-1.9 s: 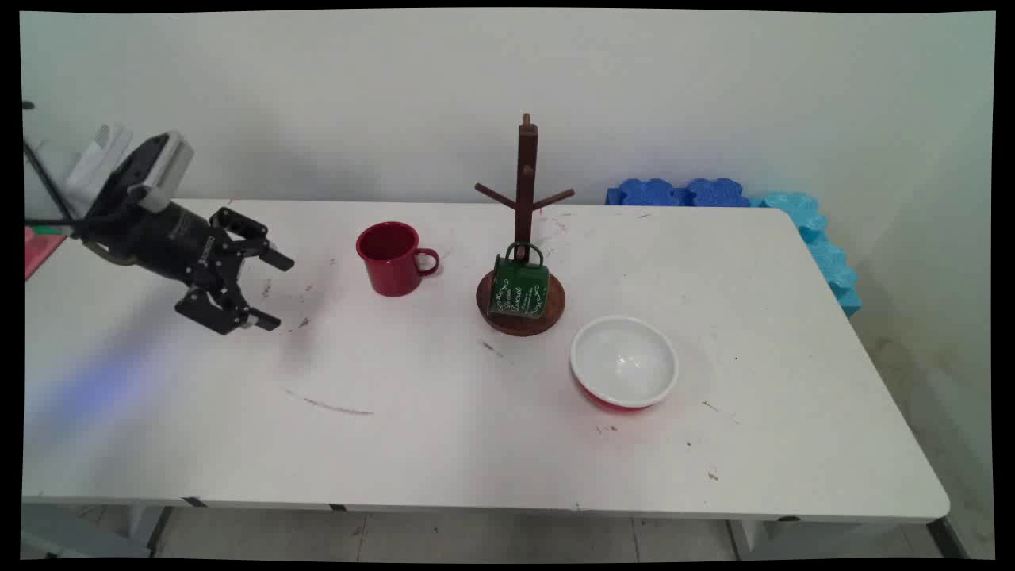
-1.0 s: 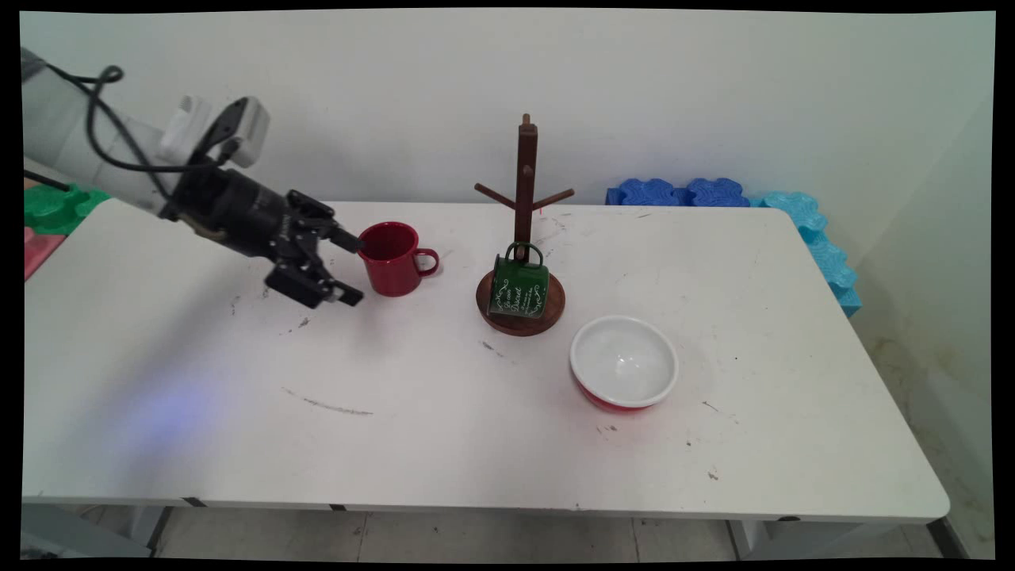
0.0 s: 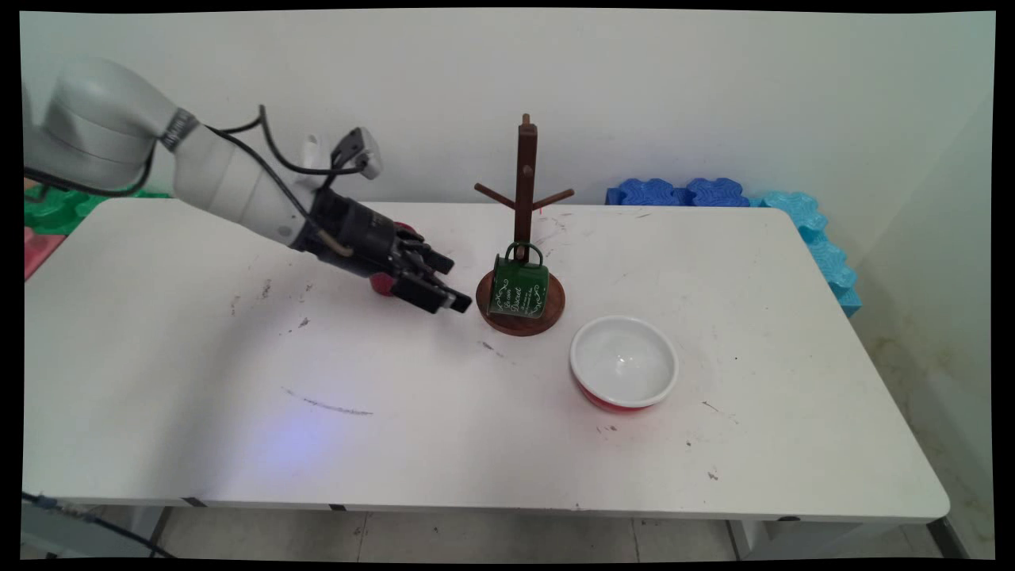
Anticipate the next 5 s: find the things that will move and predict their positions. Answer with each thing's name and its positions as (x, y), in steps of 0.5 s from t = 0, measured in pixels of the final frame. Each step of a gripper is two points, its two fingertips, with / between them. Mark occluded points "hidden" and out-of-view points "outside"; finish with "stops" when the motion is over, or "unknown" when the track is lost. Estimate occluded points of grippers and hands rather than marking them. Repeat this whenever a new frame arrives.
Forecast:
black robot gripper: (468, 305)/(452, 266) (499, 305)/(479, 274) (517, 308)/(496, 282) (527, 308)/(506, 284) (533, 306)/(514, 284) (537, 303)/(518, 282) (540, 299)/(522, 281) (534, 296)/(522, 284) stops

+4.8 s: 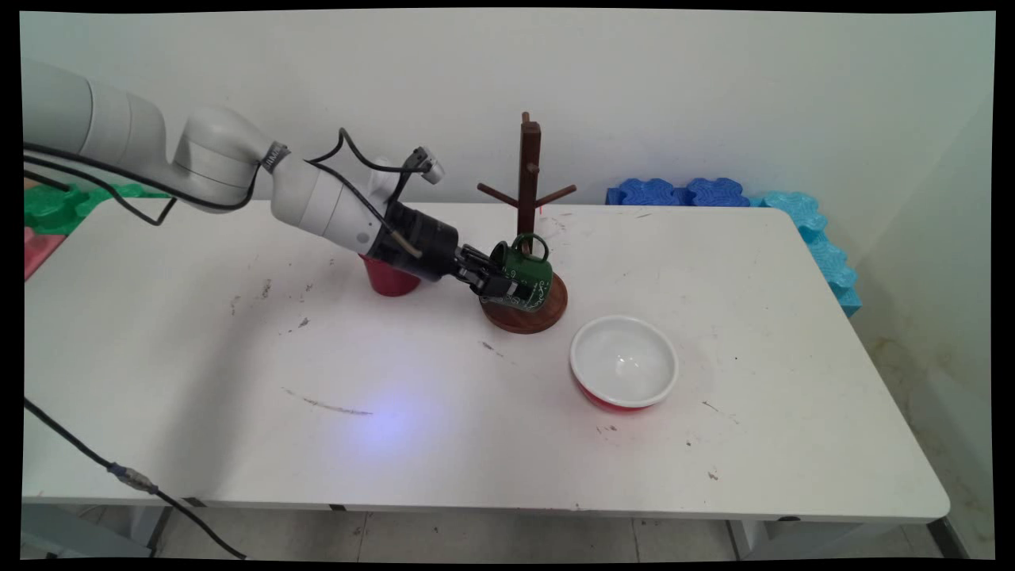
green mug: (522, 278) (525, 276) (528, 278) (530, 285) (528, 284) (505, 274) (460, 274) (428, 284) (396, 293) (366, 301) (360, 311)
black robot gripper: (528, 293)/(522, 284) (530, 293)/(524, 284) (531, 297)/(525, 287) (530, 305)/(526, 293) (528, 305)/(525, 293) (500, 297)/(500, 287) (454, 297)/(454, 287) (421, 304)/(421, 294) (388, 312)/(389, 301) (357, 319)/(358, 308) (349, 328)/(352, 319)

